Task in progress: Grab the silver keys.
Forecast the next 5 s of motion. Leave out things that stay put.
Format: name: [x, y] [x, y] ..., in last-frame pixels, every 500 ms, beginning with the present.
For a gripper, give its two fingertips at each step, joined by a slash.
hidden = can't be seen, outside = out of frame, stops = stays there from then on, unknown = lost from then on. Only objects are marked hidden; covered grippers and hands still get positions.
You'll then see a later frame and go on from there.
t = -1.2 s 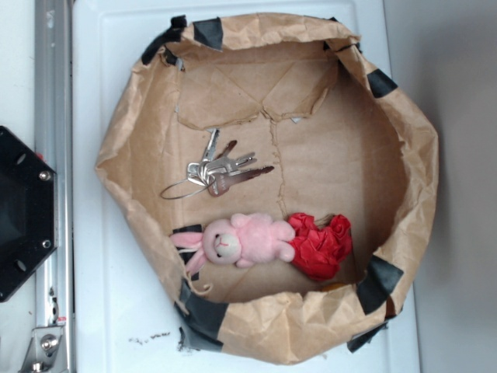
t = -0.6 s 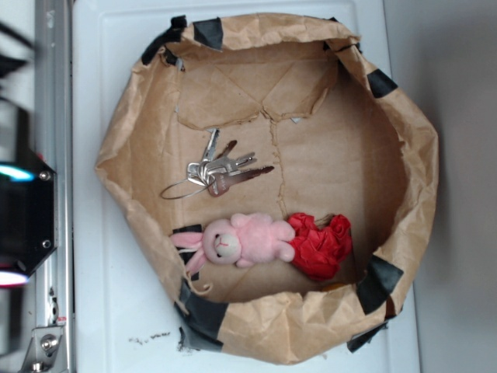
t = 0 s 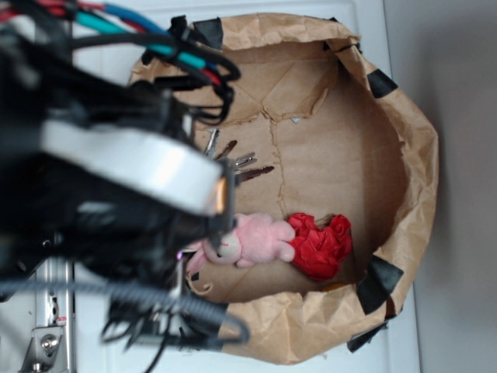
black robot gripper: [159, 237]/[167, 128] [206, 173]/[214, 92] [202, 183]/[210, 103] [198, 192]/[205, 114] [205, 183]/[211, 106] [208, 178]/[215, 100] [201, 193]/[208, 115] [195, 208]/[201, 131] [202, 205]/[207, 138] [212, 195]/[216, 149] [216, 178]/[218, 155]

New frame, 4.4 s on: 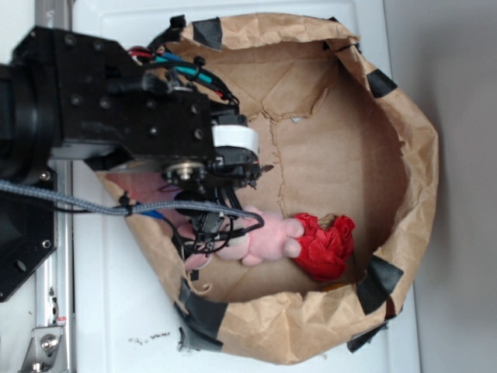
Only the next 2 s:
black robot gripper: [211, 198]/[216, 148] [215, 181]/[218, 153] [214, 154]/[215, 140] [204, 113]/[206, 97] [194, 71]/[196, 54]

